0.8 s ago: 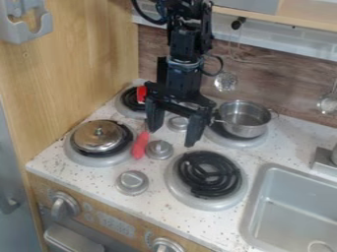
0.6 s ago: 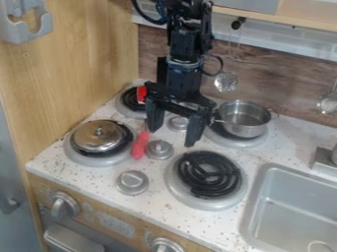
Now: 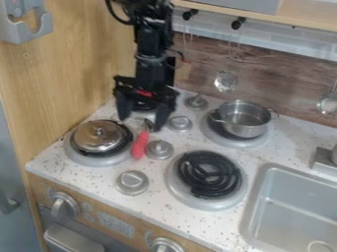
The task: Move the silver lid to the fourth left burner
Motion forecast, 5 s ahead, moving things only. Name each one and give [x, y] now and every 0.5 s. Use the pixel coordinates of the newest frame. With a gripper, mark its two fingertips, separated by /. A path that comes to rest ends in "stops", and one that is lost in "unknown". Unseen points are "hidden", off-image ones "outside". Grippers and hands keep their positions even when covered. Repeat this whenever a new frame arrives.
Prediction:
silver lid: [98, 136] [98, 136] [98, 136] [99, 138] [101, 143] [101, 143] [101, 143] [101, 143] [104, 143] stops
black robot gripper: [123, 120]/[157, 131] [89, 112]/[123, 121] [86, 124]/[117, 131] [91, 131]/[112, 135] [101, 134]/[105, 135] [96, 119]/[113, 122] [85, 129]/[115, 133] [83, 133]/[112, 138] [96, 139]/[110, 141] [93, 137]/[113, 139] [100, 137]/[112, 139]

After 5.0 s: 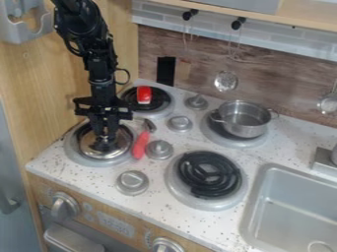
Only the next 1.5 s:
silver lid: [105, 142] [136, 118] [180, 136] [200, 161]
black robot gripper: [100, 137]/[112, 139] [131, 113]/[142, 114] [174, 128]/[184, 130] [195, 153]/[206, 157]

